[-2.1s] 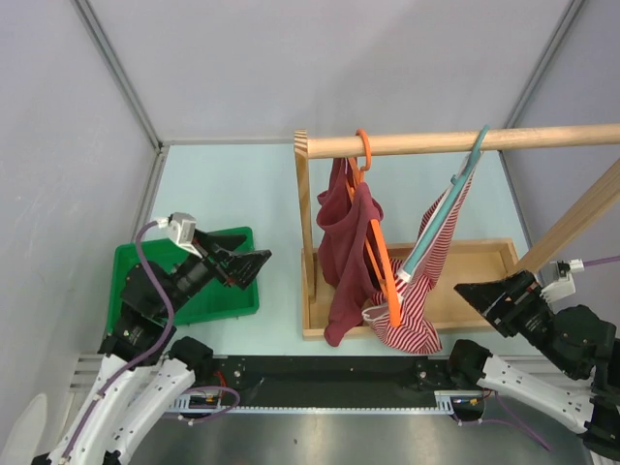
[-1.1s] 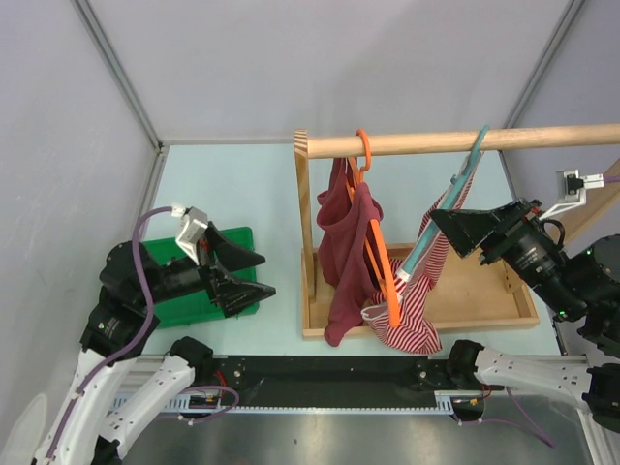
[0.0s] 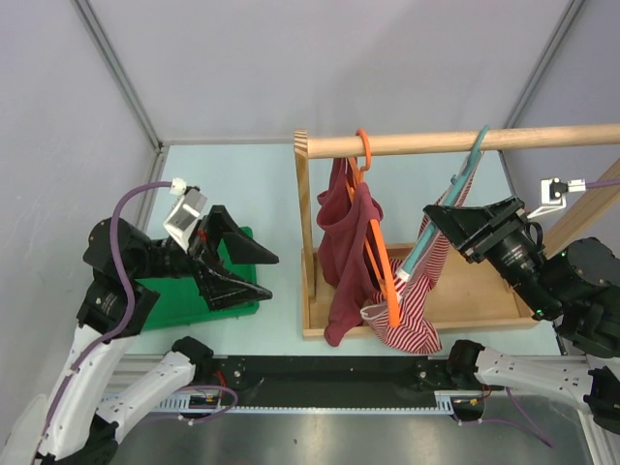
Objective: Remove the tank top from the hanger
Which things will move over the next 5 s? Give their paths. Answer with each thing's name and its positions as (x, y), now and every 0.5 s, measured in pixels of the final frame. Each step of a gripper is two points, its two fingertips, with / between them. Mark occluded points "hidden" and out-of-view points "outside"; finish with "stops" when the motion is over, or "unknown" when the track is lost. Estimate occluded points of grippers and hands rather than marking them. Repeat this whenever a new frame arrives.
red and white striped tank top: (418, 276) (418, 276) (421, 275) (430, 267) (444, 257) (468, 261) (474, 260) (475, 260) (471, 266) (467, 289) (460, 297)
teal hanger: (446, 206) (446, 206) (450, 206) (466, 203) (495, 206) (538, 208) (538, 210) (537, 210) (532, 216) (521, 237) (518, 271)
orange hanger: (373, 228) (373, 228) (373, 228) (376, 227) (376, 227) (376, 226) (378, 218) (382, 214) (378, 220) stops
robot's left gripper: (280, 257)/(273, 289) (311, 278)/(301, 307) (315, 292)/(303, 323) (335, 324)/(321, 358) (362, 340)/(341, 394) (428, 318)/(431, 394) (456, 297)/(485, 355) (471, 310)/(484, 330) (480, 333)/(480, 333) (447, 371)/(447, 371) (439, 370)/(439, 370)
robot's right gripper: (422, 205)/(427, 211) (428, 200)/(429, 204) (438, 195)/(438, 198) (456, 188)/(455, 190) (482, 198)/(480, 200) (525, 212)/(522, 214) (524, 215)/(521, 216) (523, 215)/(521, 217) (521, 220)/(519, 221) (514, 226)/(512, 228) (516, 278)/(514, 278)

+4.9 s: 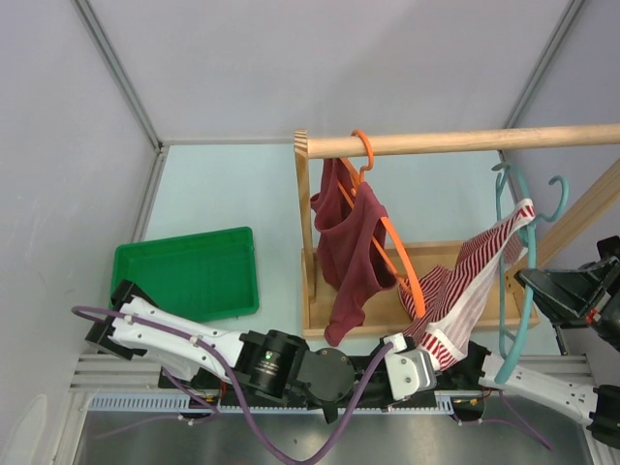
red and white striped tank top: (459, 294) (457, 308) (452, 315) (448, 317) (443, 314) (439, 306) (438, 298) (437, 291) (435, 285) (434, 281) (432, 277)
teal hanger: (521, 264) (513, 292) (514, 303) (509, 305) (507, 309) (513, 320) (523, 334) (515, 326) (492, 303) (476, 284) (480, 286)
orange hanger: (379, 223) (380, 223) (380, 223) (380, 223) (380, 223) (379, 223) (379, 223) (375, 221) (369, 216) (364, 214) (359, 219)
robot's left gripper: (440, 371)/(440, 371) (482, 351)/(482, 351) (491, 280)/(491, 280) (486, 265)/(502, 295) (490, 261)/(498, 274) (489, 255)/(489, 255) (483, 235)/(483, 235) (478, 221)/(478, 221) (470, 216)/(470, 216) (459, 206)/(463, 211) (448, 190)/(466, 214)
robot's right gripper: (516, 268)/(514, 269) (518, 323)/(515, 323) (521, 338)/(518, 337) (515, 340)/(512, 340) (509, 343)/(507, 342) (525, 370)/(522, 369) (539, 393)/(536, 391) (531, 400)/(529, 398) (496, 350)/(495, 349) (467, 335)/(466, 333) (472, 337)/(471, 335)

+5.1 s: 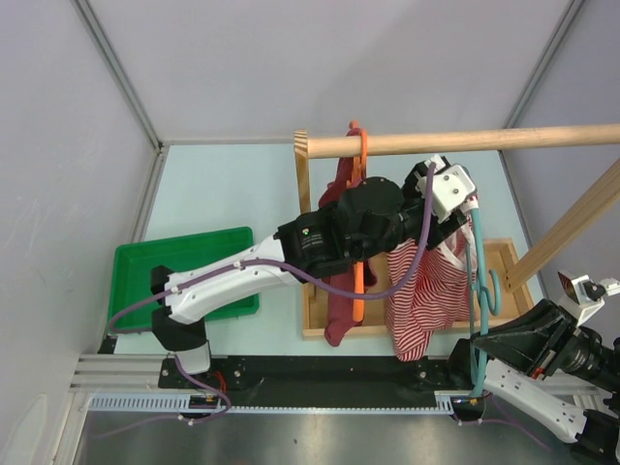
red and white striped tank top: (431, 276) (425, 275) (426, 273) (421, 275) (417, 276) (419, 277) (421, 281) (421, 286) (421, 290) (422, 293) (423, 297)
teal hanger: (480, 287) (480, 284) (480, 284) (470, 287) (475, 284) (497, 265) (504, 232) (520, 203) (546, 197) (542, 196) (538, 198)
robot's left gripper: (444, 187)/(463, 214) (443, 188)/(457, 207) (458, 189)/(458, 189) (445, 167)/(445, 167) (439, 162)/(439, 162) (441, 176)/(441, 176) (447, 197)/(447, 197) (449, 210)/(449, 210) (450, 219)/(450, 219) (453, 232)/(453, 232) (458, 242)/(458, 242)
robot's right gripper: (472, 337)/(471, 335) (472, 335)/(471, 333) (470, 338)/(469, 336) (465, 349)/(464, 348) (465, 355)/(465, 353) (476, 317)/(476, 316) (471, 275)/(472, 274) (487, 230)/(487, 230) (512, 205)/(512, 206) (519, 192)/(518, 194) (519, 181)/(518, 183)

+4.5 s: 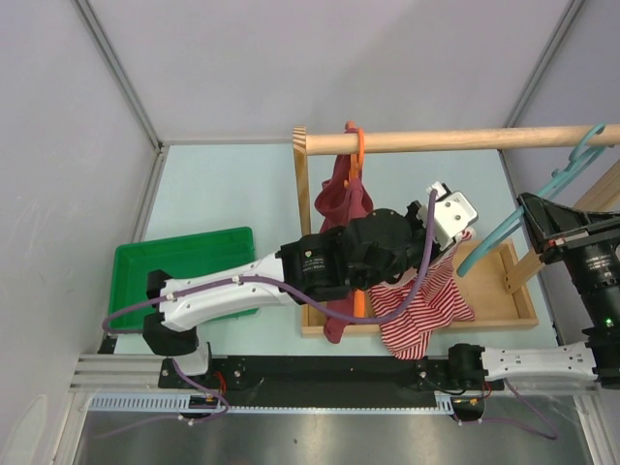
red and white striped tank top: (422, 294) (423, 297) (423, 301) (423, 303) (424, 301) (426, 297) (427, 297) (426, 301) (439, 311) (450, 324) (461, 339)
teal hanger: (542, 196) (538, 198) (533, 200) (530, 188) (526, 186) (530, 197) (530, 201) (533, 203) (539, 202) stops
robot's left gripper: (453, 232)/(453, 232) (458, 242)/(458, 242) (450, 252)/(450, 252) (447, 253)/(447, 253) (449, 245)/(449, 245) (459, 242)/(459, 242) (472, 245)/(472, 245) (490, 279)/(490, 279) (456, 372)/(456, 373) (441, 297)/(457, 350) (439, 292)/(451, 347)
robot's right gripper: (519, 192)/(518, 194) (519, 181)/(518, 183) (506, 195)/(505, 197) (500, 213)/(491, 231) (484, 257)/(488, 263) (447, 289)/(459, 284) (427, 295)/(444, 291) (425, 286)/(429, 287) (436, 287)/(436, 287) (451, 283)/(451, 283) (450, 287)/(450, 287)

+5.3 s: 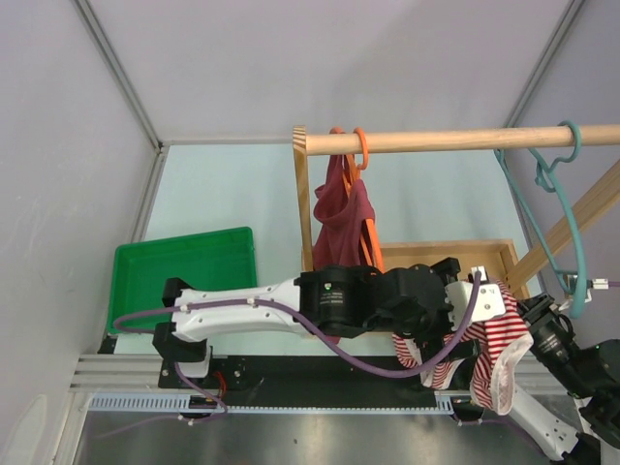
red and white striped tank top: (471, 347) (477, 350) (473, 352) (445, 368) (406, 368) (358, 334) (317, 316) (260, 272) (211, 262) (198, 267) (200, 273)
teal hanger: (549, 209) (548, 209) (547, 206) (540, 193) (551, 205) (542, 196) (537, 194) stops
robot's left gripper: (451, 295)/(464, 347) (460, 292)/(474, 336) (470, 320)/(470, 320) (448, 346)/(448, 346) (402, 343)/(402, 343) (352, 315)/(352, 315) (308, 305)/(308, 305) (246, 237)/(246, 237) (173, 236)/(173, 236) (172, 252)/(172, 252) (163, 268)/(190, 252)
robot's right gripper: (464, 294)/(464, 294) (473, 302)/(473, 302) (481, 305)/(480, 305) (528, 312)/(526, 314) (506, 304)/(511, 309) (484, 295)/(492, 300) (476, 293)/(484, 298) (474, 291)/(482, 296) (470, 290)/(478, 295) (465, 289)/(473, 293) (464, 288)/(471, 293)

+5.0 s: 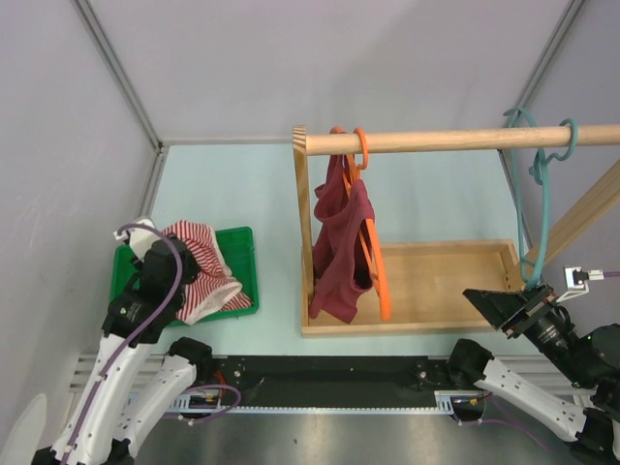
teal hanger: (537, 191) (536, 190) (535, 190) (533, 192) (526, 192) (521, 184) (518, 180) (517, 184) (538, 201) (555, 199) (555, 199)
robot's left gripper: (168, 265)/(187, 254) (182, 242)/(215, 235) (255, 214)/(262, 243) (328, 240)/(328, 274) (301, 238)/(312, 266) (289, 240)/(305, 264) (285, 242)/(301, 264) (293, 243)/(311, 265) stops
robot's right gripper: (464, 288)/(471, 293) (459, 287)/(467, 292) (461, 287)/(468, 292) (450, 288)/(457, 290) (419, 309)/(426, 289) (449, 289)/(458, 251) (418, 241)/(423, 226) (414, 246)/(423, 236) (440, 295)/(460, 286) (458, 360)/(472, 342) (433, 317)/(450, 295)

